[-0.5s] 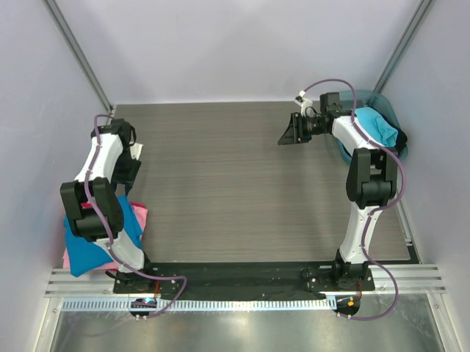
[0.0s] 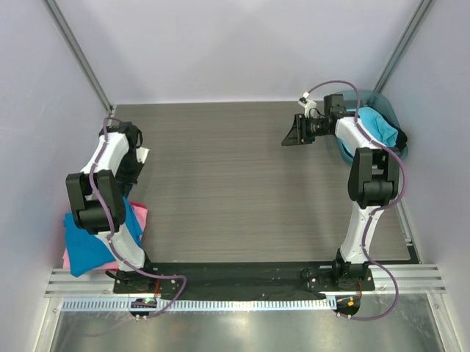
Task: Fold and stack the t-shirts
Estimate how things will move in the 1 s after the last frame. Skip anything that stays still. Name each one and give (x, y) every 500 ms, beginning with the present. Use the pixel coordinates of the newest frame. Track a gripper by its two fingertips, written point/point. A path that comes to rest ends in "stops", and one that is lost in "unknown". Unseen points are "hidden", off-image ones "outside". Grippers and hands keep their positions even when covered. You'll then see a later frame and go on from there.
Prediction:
robot's left gripper: (125, 196)/(127, 196) (135, 197)/(135, 197) (142, 203)/(142, 203)

